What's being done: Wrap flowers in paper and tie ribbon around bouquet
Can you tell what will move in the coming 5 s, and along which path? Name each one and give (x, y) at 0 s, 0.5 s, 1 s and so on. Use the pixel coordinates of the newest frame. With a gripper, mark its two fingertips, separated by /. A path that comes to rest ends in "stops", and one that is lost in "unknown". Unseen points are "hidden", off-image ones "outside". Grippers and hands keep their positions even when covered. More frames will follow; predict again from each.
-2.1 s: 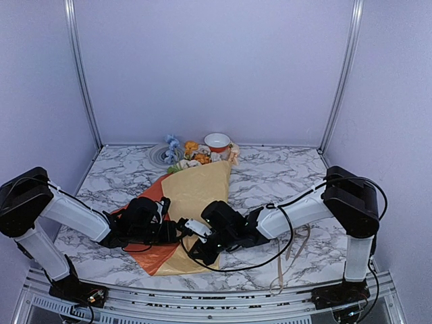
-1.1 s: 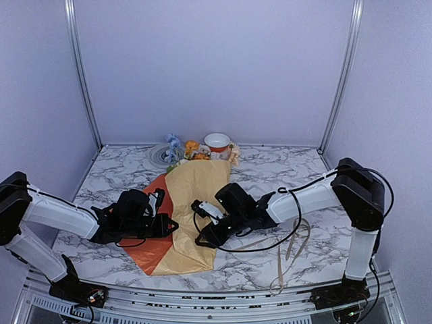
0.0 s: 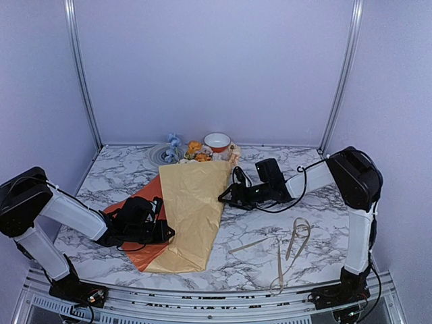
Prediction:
tan and orange wrapping paper: (179, 216) (185, 223) (192, 230) (198, 237) (198, 238) (196, 237) (193, 236) (191, 236) (192, 235) (196, 234) (204, 232)
bunch of artificial flowers: (200, 157) (206, 161) (212, 166) (218, 171) stops
robot's left gripper: (174, 234)/(174, 234) (174, 236)/(174, 236) (185, 247)/(185, 247) (197, 257)/(197, 257) (197, 257)/(197, 257) (194, 256)/(194, 256) (157, 240)/(168, 237) (116, 236)/(130, 226) (136, 234)/(139, 232) (166, 201)/(166, 201) (198, 218)/(198, 218)
robot's right gripper: (219, 200)/(229, 205) (217, 206)/(217, 206) (227, 213)/(227, 213) (242, 226)/(243, 226) (242, 209)/(248, 209) (203, 254)/(203, 254) (199, 254)/(199, 254) (198, 255)/(198, 255) (198, 255)/(198, 255) (196, 255)/(196, 255) (200, 252)/(200, 252)

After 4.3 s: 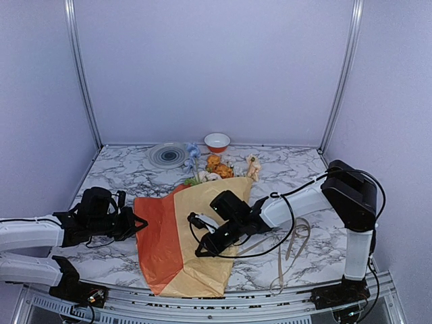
tan and orange wrapping paper: (193, 234) (201, 233) (209, 231) (214, 230) (215, 232) (216, 232) (216, 232) (216, 231) (215, 229) stops
robot's left gripper: (147, 223)/(147, 223) (189, 207)/(189, 207) (200, 225)/(200, 225) (202, 224)/(202, 224) (229, 202)/(229, 202) (231, 223)/(231, 223) (230, 225)/(230, 225) (228, 220)/(228, 220) (224, 190)/(235, 195) (224, 246)/(227, 250) (224, 264)/(229, 273)
robot's right gripper: (197, 255)/(197, 255) (198, 255)/(198, 255) (201, 238)/(201, 238) (233, 232)/(233, 232) (230, 231)/(230, 231) (231, 228)/(231, 228) (235, 208)/(247, 210) (232, 231)/(235, 231) (236, 229)/(236, 229) stops

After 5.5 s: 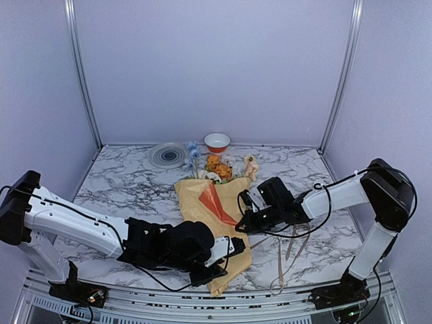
robot's left gripper: (222, 263)/(225, 274) (215, 262)/(221, 274) (216, 263)/(222, 275) (216, 262)/(222, 275) (217, 257)/(225, 279) (220, 267)/(226, 283) (220, 278)/(220, 278) (216, 280)/(217, 287) (225, 246)/(230, 258) (229, 256)/(233, 265) (229, 257)/(233, 266)
robot's right gripper: (236, 228)/(236, 228) (238, 224)/(243, 224) (239, 204)/(248, 202) (241, 222)/(242, 222) (234, 218)/(234, 218) (231, 215)/(231, 215) (236, 215)/(236, 215) (237, 216)/(237, 216) (237, 217)/(237, 217) (238, 218)/(243, 219) (238, 215)/(252, 219)

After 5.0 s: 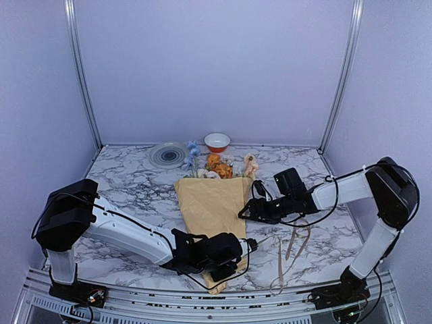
tan and orange wrapping paper: (214, 224) (213, 224) (211, 220) (209, 215) (209, 214) (209, 214) (211, 212) (214, 209) stops
bunch of artificial flowers: (217, 169) (217, 169) (215, 166) (213, 162) (212, 162) (212, 161) stops
robot's left gripper: (229, 257)/(233, 266) (229, 257)/(233, 266) (226, 255)/(232, 266) (254, 230)/(264, 248) (265, 226)/(275, 246) (272, 244)/(272, 244) (239, 288)/(239, 288) (201, 276)/(201, 276) (260, 244)/(267, 261) (262, 240)/(269, 252) (268, 256)/(268, 256)
robot's right gripper: (239, 215)/(254, 218) (228, 216)/(234, 220) (230, 222)/(230, 222) (226, 209)/(226, 209) (224, 207)/(224, 207) (225, 210)/(225, 210) (228, 200)/(228, 200) (230, 201)/(230, 201) stops

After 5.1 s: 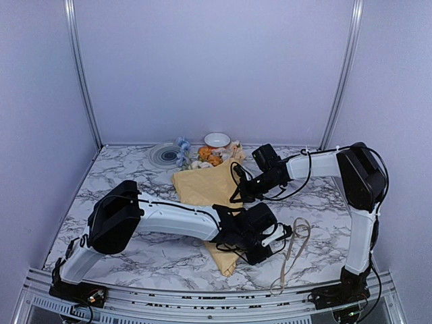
tan and orange wrapping paper: (215, 209) (215, 209) (216, 207) (217, 205) (218, 206) (220, 217) (222, 222) stops
beige ribbon: (286, 254) (285, 263) (279, 266) (273, 257) (257, 236) (228, 224) (247, 226) (250, 228) (250, 228) (250, 228) (255, 217)
robot's left gripper: (266, 257)/(266, 257) (254, 284)/(254, 284) (203, 291)/(203, 291) (196, 250)/(196, 250) (157, 215)/(157, 215) (150, 184)/(150, 184) (218, 197)/(218, 197) (227, 217)/(227, 217) stops
robot's right gripper: (231, 201)/(231, 201) (231, 201)/(231, 201) (230, 197)/(230, 197) (230, 194)/(230, 194) (232, 196)/(232, 196) (235, 208)/(235, 208) (236, 214)/(236, 214) (239, 211)/(249, 214) (264, 219)/(280, 215) (272, 221)/(272, 221) (262, 158)/(262, 158)

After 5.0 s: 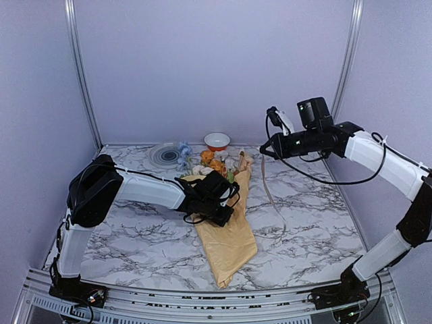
tan and orange wrapping paper: (223, 222) (223, 222) (223, 221) (222, 221) (219, 219) (217, 218) stops
beige ribbon: (255, 216) (226, 196) (217, 230) (212, 241) (210, 240) (206, 238) (207, 246) (212, 252) (214, 252) stops
robot's left gripper: (226, 217)/(226, 217) (226, 216)/(226, 216) (225, 215)/(225, 215) (225, 215)/(225, 215) (222, 213)/(222, 213) (221, 187)/(221, 187) (243, 234)/(243, 234) (233, 229)/(238, 248) (206, 223)/(214, 245) (207, 235)/(209, 241) (207, 228)/(207, 228)
robot's right gripper: (260, 151)/(260, 151) (215, 152)/(215, 152) (190, 225)/(190, 223) (206, 232)/(209, 221) (223, 242)/(227, 240) (222, 240)/(226, 239) stops

